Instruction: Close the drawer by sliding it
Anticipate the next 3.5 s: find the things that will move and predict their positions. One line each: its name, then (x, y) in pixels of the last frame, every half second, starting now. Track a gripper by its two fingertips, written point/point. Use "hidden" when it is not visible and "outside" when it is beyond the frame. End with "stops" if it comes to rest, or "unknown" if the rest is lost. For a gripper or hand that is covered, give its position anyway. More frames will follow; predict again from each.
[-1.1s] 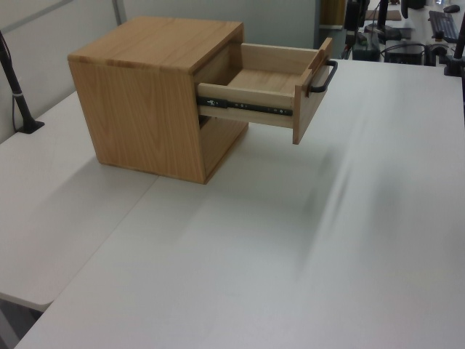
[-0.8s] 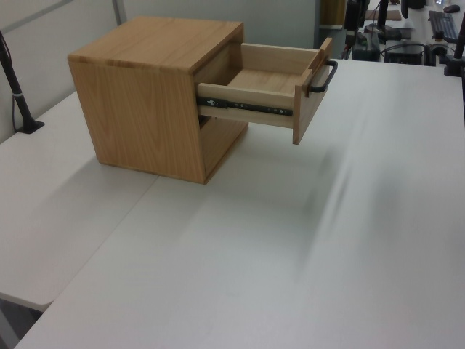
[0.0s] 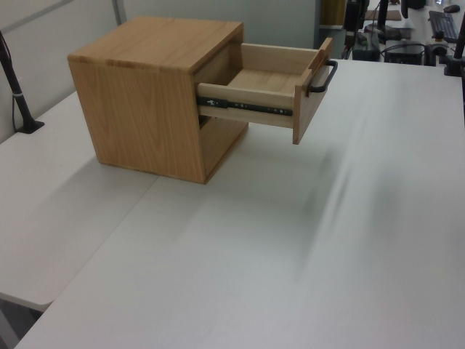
wooden drawer with black handle: (270, 89) (270, 89) (270, 89) (251, 87) (219, 83) (192, 80) (185, 79) (184, 79)
gripper: (358, 29)/(349, 45) (357, 38)/(356, 53) (350, 75)/(349, 76) (316, 84)/(316, 84) (280, 79)/(280, 80) (244, 74)/(244, 74) (237, 72)/(237, 72) (286, 54)/(263, 58)

